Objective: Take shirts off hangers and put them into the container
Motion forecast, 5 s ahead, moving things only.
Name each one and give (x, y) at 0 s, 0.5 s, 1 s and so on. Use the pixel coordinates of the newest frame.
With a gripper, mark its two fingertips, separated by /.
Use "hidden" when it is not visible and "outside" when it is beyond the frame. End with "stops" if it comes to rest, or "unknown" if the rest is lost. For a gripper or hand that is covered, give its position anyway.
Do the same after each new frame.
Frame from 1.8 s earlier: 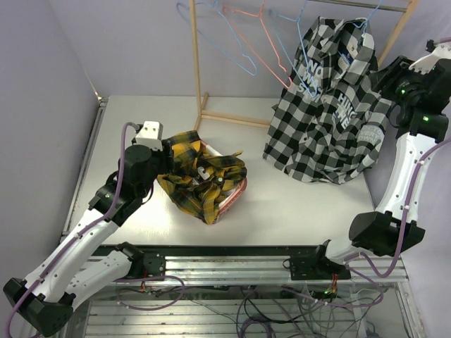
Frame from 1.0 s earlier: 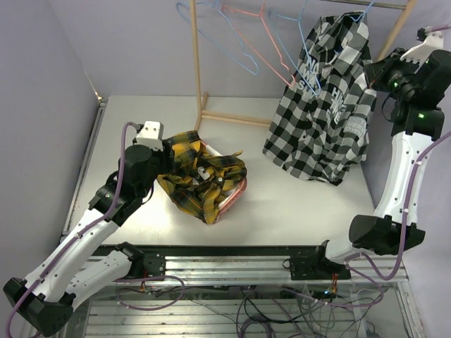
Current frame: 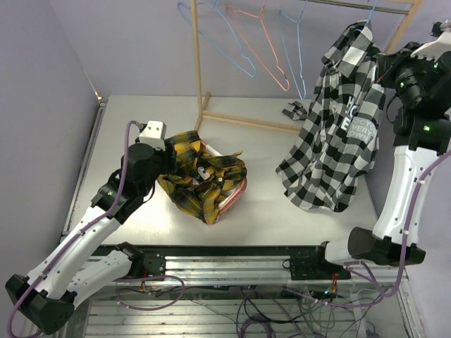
black and white checkered shirt: (336, 125) (332, 116) (330, 113) (326, 114) (330, 112) (331, 130) (319, 173) (299, 185) (286, 186) stops
light blue wire hanger: (358, 53) (353, 50) (353, 49) (360, 47) (364, 44) (361, 65) (331, 126) (289, 153) (274, 146) (269, 145) (267, 143)
robot's left gripper: (159, 149)/(175, 151) (161, 150)/(176, 152) (161, 150)/(176, 152) (162, 150)/(178, 152) (162, 150)/(178, 153) (161, 148)/(180, 151) (185, 135)/(204, 145) (210, 123)/(224, 139) (218, 107)/(232, 125) (225, 106)/(241, 128) (226, 116)/(240, 135)
robot's right gripper: (380, 57)/(381, 57) (371, 62)/(386, 65) (364, 65)/(375, 67) (367, 62)/(368, 62) (373, 51)/(374, 51) (377, 74)/(378, 75) (340, 156)/(341, 156) (310, 185)/(311, 184) (302, 174)/(302, 173) (299, 176)/(299, 175) (297, 172)/(298, 171)

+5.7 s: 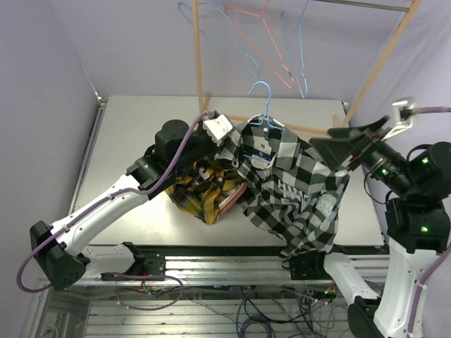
black and white checkered shirt: (290, 183) (289, 172) (280, 154) (278, 147) (284, 144) (292, 150) (292, 152) (289, 154) (283, 160) (284, 169) (286, 168)
light blue wire hanger: (264, 139) (262, 126) (249, 107) (266, 106) (289, 111) (299, 116) (296, 115) (288, 119) (277, 128) (266, 143) (268, 147)
robot's left gripper: (230, 133)/(230, 133) (225, 125)/(225, 125) (209, 119)/(209, 119) (220, 119)/(220, 119) (258, 129)/(258, 129) (264, 132)/(264, 132) (257, 131)/(257, 131) (257, 132)/(257, 132) (227, 141)/(227, 141) (215, 151)/(215, 151) (216, 157)/(216, 157)
robot's right gripper: (312, 137)/(328, 128) (325, 132)/(344, 129) (326, 129)/(346, 129) (302, 143)/(316, 137) (297, 151)/(310, 145) (303, 150)/(307, 149) (295, 152)/(304, 149) (299, 151)/(300, 151) (339, 142)/(340, 142) (363, 125)/(363, 125) (369, 116)/(370, 117)

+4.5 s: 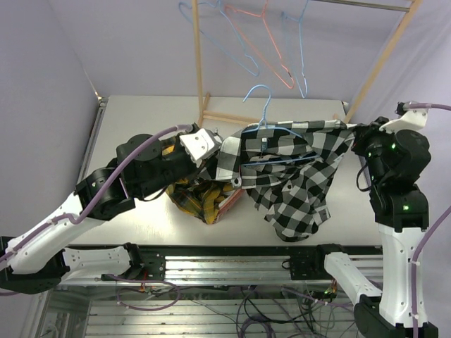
black and white checkered shirt: (284, 169) (286, 168) (286, 162) (286, 163) (291, 170) (284, 177) (281, 182) (280, 186) (278, 191) (275, 195) (273, 197)
light blue wire hanger: (266, 143) (268, 146) (270, 149) (272, 147) (285, 145) (295, 143) (296, 147) (294, 153) (297, 161) (302, 168) (304, 171)
robot's left gripper: (216, 150)/(216, 150) (216, 156)/(216, 156) (217, 160)/(217, 160) (219, 161)/(219, 161) (239, 154)/(239, 154) (246, 153)/(246, 153) (247, 155)/(247, 155) (246, 159)/(246, 159) (241, 168)/(241, 168) (245, 169)/(245, 169) (244, 173)/(244, 173)
robot's right gripper: (361, 126)/(362, 126) (369, 118)/(370, 118) (367, 106)/(368, 107) (352, 107)/(353, 107) (358, 122)/(362, 124) (359, 124)/(378, 128) (329, 140)/(346, 137) (324, 155)/(342, 149) (319, 172)/(335, 160) (336, 191)/(350, 175) (352, 193)/(366, 178)

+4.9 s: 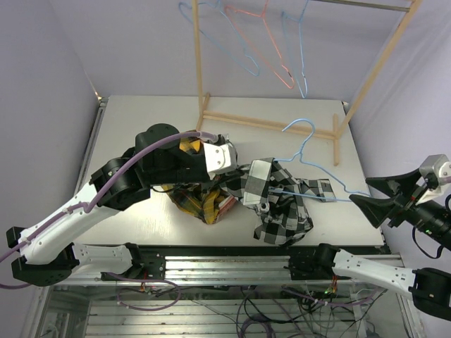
black and white checkered shirt: (273, 197) (275, 192) (278, 187) (283, 181) (284, 182) (282, 187) (279, 193) stops
light blue wire hanger: (303, 172) (314, 168) (326, 165) (335, 156) (332, 155) (320, 161) (309, 167) (310, 159) (312, 151) (281, 144) (274, 131)
robot's left gripper: (244, 173)/(244, 173) (245, 177)/(245, 177) (261, 163)/(261, 163) (286, 126)/(287, 128) (247, 125)/(261, 140) (193, 133)/(209, 143) (195, 140)/(210, 150) (198, 145)/(212, 155) stops
robot's right gripper: (352, 193)/(366, 178) (336, 199)/(347, 185) (350, 195)/(350, 194) (357, 183)/(358, 183) (371, 178)/(372, 178) (362, 179)/(363, 179) (325, 195)/(326, 195) (353, 180)/(354, 180) (325, 174)/(326, 174) (292, 172)/(293, 171) (290, 148)/(291, 148)

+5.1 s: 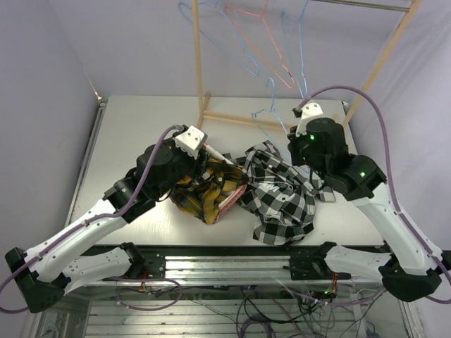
light blue wire hanger: (278, 127) (306, 100) (323, 119) (330, 131) (330, 128) (302, 130) (273, 133) (287, 116) (301, 100) (317, 101) (329, 97)
robot's right gripper: (290, 145)/(291, 145) (321, 130)/(322, 130) (332, 147)/(333, 147) (336, 162)/(337, 162) (354, 154)/(355, 154) (317, 155)/(318, 155) (280, 151)/(281, 151) (283, 125)/(284, 125) (313, 118)/(314, 118) (332, 128)/(333, 128) (331, 118)/(332, 118)

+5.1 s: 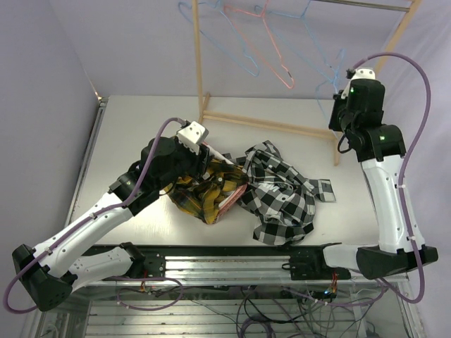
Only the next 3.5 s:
light blue wire hanger: (332, 95) (365, 92) (359, 91) (347, 61) (354, 47) (356, 40) (348, 43) (343, 41)
robot's right gripper: (336, 115)/(337, 115) (362, 115)/(363, 115) (356, 114)/(357, 115) (351, 86)/(352, 86) (359, 78)/(360, 78) (359, 61)/(360, 61) (335, 72)/(355, 75) (314, 124)/(341, 127)

